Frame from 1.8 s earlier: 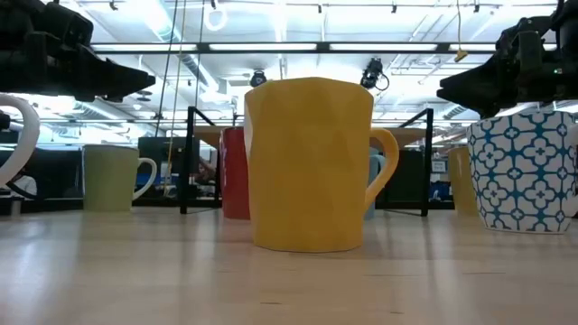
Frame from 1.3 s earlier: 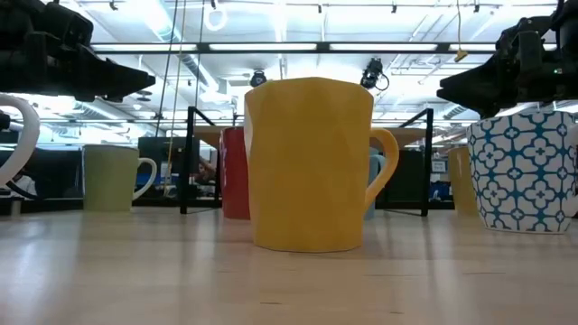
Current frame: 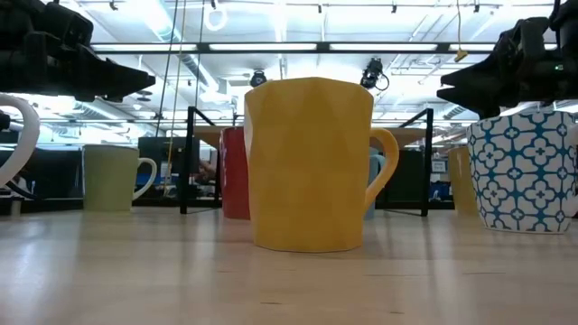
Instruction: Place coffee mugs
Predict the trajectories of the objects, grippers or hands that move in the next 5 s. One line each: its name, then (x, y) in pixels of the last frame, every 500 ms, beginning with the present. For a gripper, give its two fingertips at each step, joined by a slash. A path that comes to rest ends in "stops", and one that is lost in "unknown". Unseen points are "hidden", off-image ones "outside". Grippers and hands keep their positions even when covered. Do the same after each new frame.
yellow mug with white handle: (476, 181) (476, 181) (476, 181) (476, 181) (476, 181) (476, 181) (476, 181) (476, 180) (479, 178) (488, 163) (478, 118)
robot's right gripper: (439, 82)/(436, 93) (451, 38)/(448, 53) (447, 52)/(450, 59) (452, 84)/(455, 85) (467, 126)/(469, 126) (469, 148)/(471, 148) (472, 162)/(473, 162) (477, 167)/(477, 167) (482, 164)/(482, 164) (492, 151)/(492, 151) (470, 106)/(470, 106)

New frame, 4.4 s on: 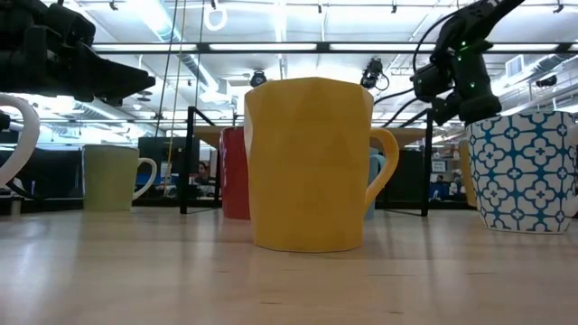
yellow mug with white handle: (488, 172) (487, 127) (445, 81) (412, 73) (395, 85) (383, 99) (377, 105) stops
robot's right gripper: (490, 154)/(490, 154) (481, 115)/(481, 115) (445, 69)/(445, 69) (419, 63)/(420, 63) (392, 82)/(392, 83) (383, 96)/(384, 97) (385, 99)/(386, 99) (385, 98)/(385, 99) (385, 99)/(385, 99) (386, 103)/(386, 104) (384, 104)/(386, 105)

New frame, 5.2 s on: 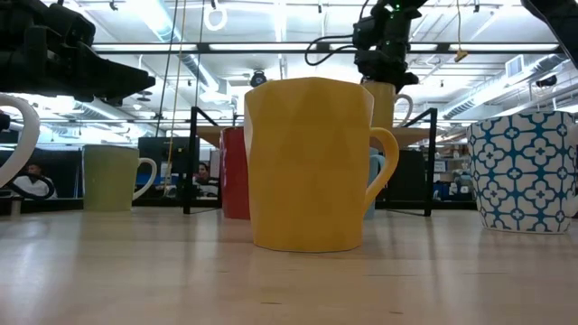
robot's left gripper: (156, 82)/(149, 77) (156, 82)/(149, 77) (156, 82)/(149, 77) (156, 82)/(149, 77) (156, 82)/(149, 77) (156, 69)/(149, 59) (153, 14)/outside outside (258, 56)/(255, 47) (256, 112)/(254, 111) (254, 145)/(251, 148)
robot's right gripper: (383, 104)/(385, 105) (382, 106)/(386, 107) (380, 105)/(385, 106) (379, 104)/(387, 107) (384, 88)/(392, 91) (405, 13)/(411, 23) outside (426, 17)/(426, 34) stops

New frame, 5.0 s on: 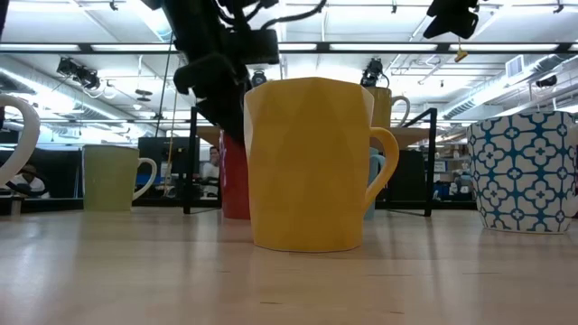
red mug with white handle: (256, 172) (252, 168) (271, 114) (309, 35) (314, 52) (319, 90) (321, 98) (320, 101) (319, 103) stops
robot's left gripper: (254, 145)/(251, 148) (252, 150)/(251, 150) (262, 93)/(261, 93) outside (310, 33)/(311, 32) (320, 77)/(321, 77) (323, 82)/(324, 82) (319, 89)/(320, 88) (319, 89)/(320, 88) (322, 87)/(323, 86) (327, 80)/(330, 78)
robot's right gripper: (429, 16)/(426, 35) (429, 15)/(426, 35) outside/(434, 22) stops

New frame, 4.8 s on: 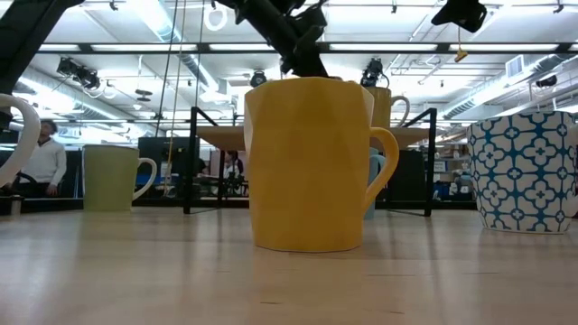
robot's left gripper: (326, 82)/(328, 80) (328, 79)/(331, 78) (328, 82)/(331, 81) (326, 84)/(329, 84) (329, 80)/(335, 79) (337, 64)/(345, 63) (310, 6)/outside (210, 7)/outside (160, 62)/(163, 60) (132, 119)/(140, 121) (126, 142)/(138, 145)

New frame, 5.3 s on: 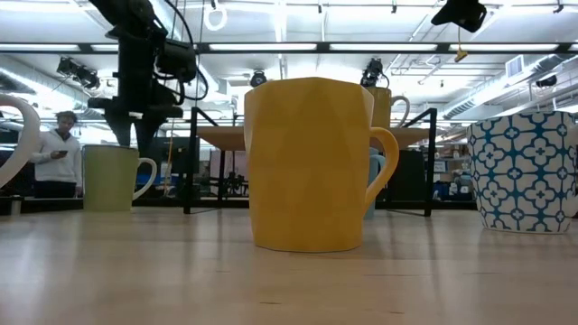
green mug with white handle: (114, 178) (110, 178) (107, 176) (106, 165) (117, 134) (161, 79) (199, 44) (233, 25) (248, 49) (252, 74) (247, 86)
robot's left gripper: (129, 150)/(145, 153) (119, 161)/(135, 165) (125, 162)/(128, 163) (123, 154)/(125, 155) (135, 121)/(137, 121) (171, 64)/(173, 64) (203, 17)/(204, 16) outside (241, 29)/(239, 28) (245, 57)/(243, 57) (241, 71)/(240, 70)

